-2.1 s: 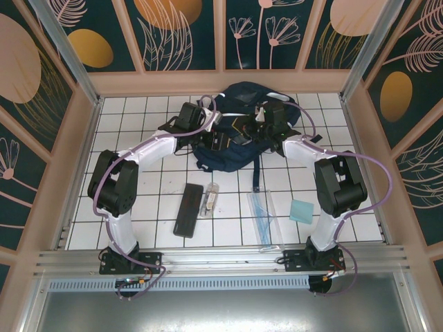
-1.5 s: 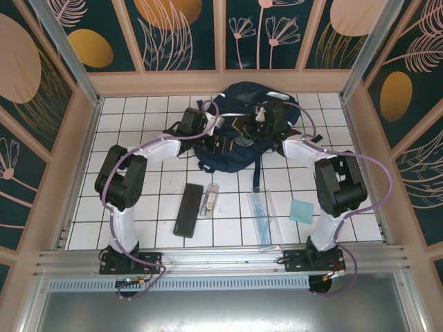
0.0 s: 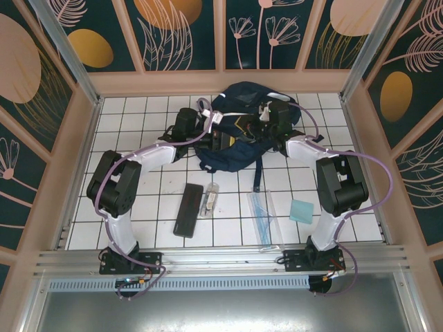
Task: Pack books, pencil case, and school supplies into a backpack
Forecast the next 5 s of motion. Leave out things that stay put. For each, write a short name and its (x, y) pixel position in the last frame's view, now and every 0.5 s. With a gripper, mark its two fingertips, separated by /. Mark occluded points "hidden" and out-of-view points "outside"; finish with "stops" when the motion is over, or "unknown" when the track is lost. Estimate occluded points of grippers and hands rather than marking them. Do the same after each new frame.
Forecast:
navy blue backpack: (245, 126) (245, 126) (245, 126) (246, 128) (251, 131) (252, 133) (254, 136) (254, 136) (253, 136) (252, 136) (248, 135)
left gripper: (234, 140)/(233, 142) (229, 139)/(228, 142) (210, 137)/(210, 139) (209, 135)/(209, 137) (236, 147)/(236, 149) (228, 143)/(228, 146) (217, 135)/(217, 137) (220, 124)/(220, 127) (224, 116)/(224, 118) (226, 107)/(226, 110) (223, 104)/(223, 112)
right gripper: (235, 124)/(238, 122) (236, 125)/(239, 122) (240, 127)/(243, 124) (246, 127)/(249, 124) (240, 127)/(243, 124) (245, 130)/(247, 127) (252, 128)/(255, 125) (254, 127)/(257, 124) (255, 125)/(258, 122) (256, 123)/(259, 120) (252, 121)/(255, 118)

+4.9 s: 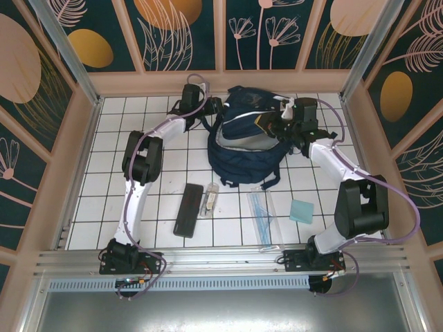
navy blue backpack: (251, 135) (239, 135) (235, 131) (235, 131) (239, 132) (238, 133) (234, 138) (226, 134) (223, 131) (225, 134) (226, 136)
clear plastic pouch with blue rulers: (265, 220) (265, 220) (265, 220) (265, 220) (265, 220) (265, 220) (265, 220) (267, 219) (262, 203) (252, 177) (241, 152)
left gripper: (223, 102)/(224, 109) (223, 111)/(222, 122) (231, 134)/(226, 145) (234, 124)/(229, 135) (233, 122)/(228, 129) (228, 118)/(226, 124) (224, 121)/(222, 126) (214, 117)/(213, 122) (212, 115)/(212, 119) (214, 116)/(213, 121) (216, 118)/(215, 123)
right gripper: (255, 122)/(258, 120) (242, 115)/(244, 111) (235, 111)/(237, 107) (236, 109)/(238, 106) (249, 140)/(253, 129) (245, 190)/(248, 177) (248, 208)/(263, 205) (255, 209)/(262, 209) (254, 192)/(260, 191) (251, 165)/(256, 164) (248, 139)/(252, 137)

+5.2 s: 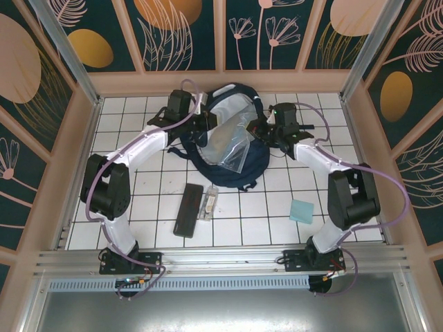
navy blue backpack: (227, 137) (235, 141) (233, 137) (230, 132) (228, 128) (227, 125) (227, 125) (225, 125) (222, 125) (221, 125) (221, 135)
clear plastic pouch with blue rulers: (237, 142) (232, 140) (230, 133) hidden hidden hidden hidden hidden hidden hidden hidden
black pencil case: (188, 210) (188, 210) (188, 210) (188, 210) (188, 210) (188, 210) (187, 210) (185, 209) (194, 194) (216, 159) (234, 123)
left gripper: (217, 119)/(216, 124) (221, 122)/(220, 127) (221, 120)/(221, 125) (219, 114)/(218, 119) (216, 107)/(215, 112) (213, 103)/(213, 108) (213, 103)/(212, 108) (211, 103)/(210, 108) (208, 102)/(207, 107) (207, 102)/(206, 107) (207, 114)/(206, 119)
right gripper: (247, 129)/(250, 126) (242, 127)/(245, 124) (236, 118)/(239, 115) (218, 147)/(221, 139) (199, 175)/(203, 164) (182, 199)/(194, 190) (172, 207)/(195, 207) (172, 205)/(194, 205) (182, 187)/(204, 188) (207, 147)/(226, 151) (232, 110)/(244, 120)

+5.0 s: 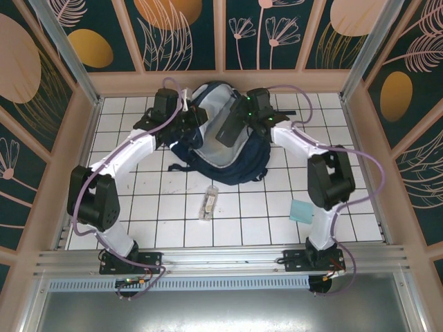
navy blue backpack: (221, 135) (217, 135) (219, 132) (219, 130) (221, 129) (221, 129) (221, 128) (218, 129) stops
black pencil case: (234, 123) (221, 124) (221, 127) hidden hidden hidden hidden hidden hidden hidden hidden
left gripper: (207, 114)/(206, 119) (211, 114)/(210, 119) (215, 106)/(216, 113) (215, 98)/(222, 108) (192, 119)/(199, 131) (192, 128)/(198, 138) (190, 133)/(195, 139) (189, 135)/(192, 139) (189, 136)/(191, 139) (190, 133)/(192, 136) (189, 128)/(191, 131)
right gripper: (232, 110)/(244, 120) (216, 112)/(230, 120) (222, 120)/(233, 123) (229, 142)/(234, 128) (202, 159)/(207, 145) (195, 158)/(199, 147) (192, 157)/(195, 152) (193, 158)/(196, 154) (197, 158)/(199, 156) (214, 159)/(216, 157) (235, 160)/(238, 160)

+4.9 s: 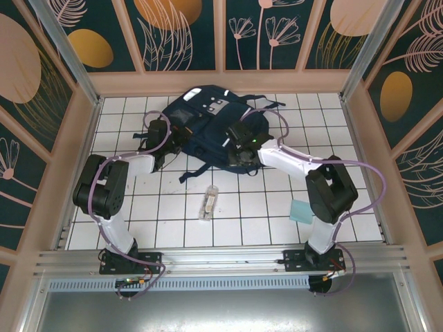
navy blue backpack: (216, 127) (216, 126) (212, 128) stops
left gripper: (189, 129)/(191, 132) (190, 119)/(192, 122) (183, 116)/(187, 121) (174, 129)/(181, 137) (179, 135)/(184, 142) (183, 142)/(188, 147) (184, 142)/(187, 146) (185, 142)/(188, 146) (186, 140)/(189, 144) (186, 139)/(189, 142) (182, 133)/(185, 137)
right gripper: (230, 162)/(233, 161) (236, 159)/(237, 157) (212, 159)/(210, 153) (201, 156)/(199, 148) (213, 164)/(211, 157) (226, 171)/(223, 165) (192, 162)/(192, 152) (188, 162)/(188, 154) (202, 164)/(201, 159) (235, 159)/(234, 155) (241, 154)/(239, 150)

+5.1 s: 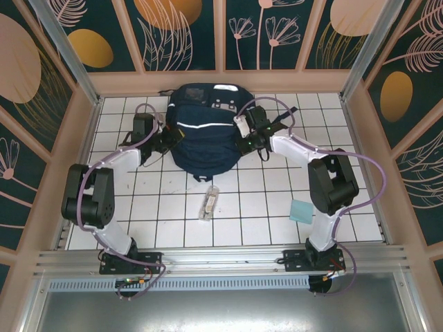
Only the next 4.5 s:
left gripper: (181, 131)/(184, 136) (175, 112)/(181, 120) (177, 133)/(183, 139) (185, 142)/(188, 147) (185, 142)/(187, 146) (184, 140)/(187, 145) (182, 133)/(187, 141) (173, 137)/(180, 146) (173, 145)/(179, 153) (174, 144)/(180, 151)
right gripper: (241, 153)/(239, 149) (210, 160)/(206, 151) (198, 159)/(194, 151) (208, 167)/(204, 160) (229, 156)/(227, 152) (227, 155)/(225, 150) (211, 150)/(210, 141) (203, 153)/(201, 143) (197, 158)/(195, 147) (192, 165)/(190, 155)

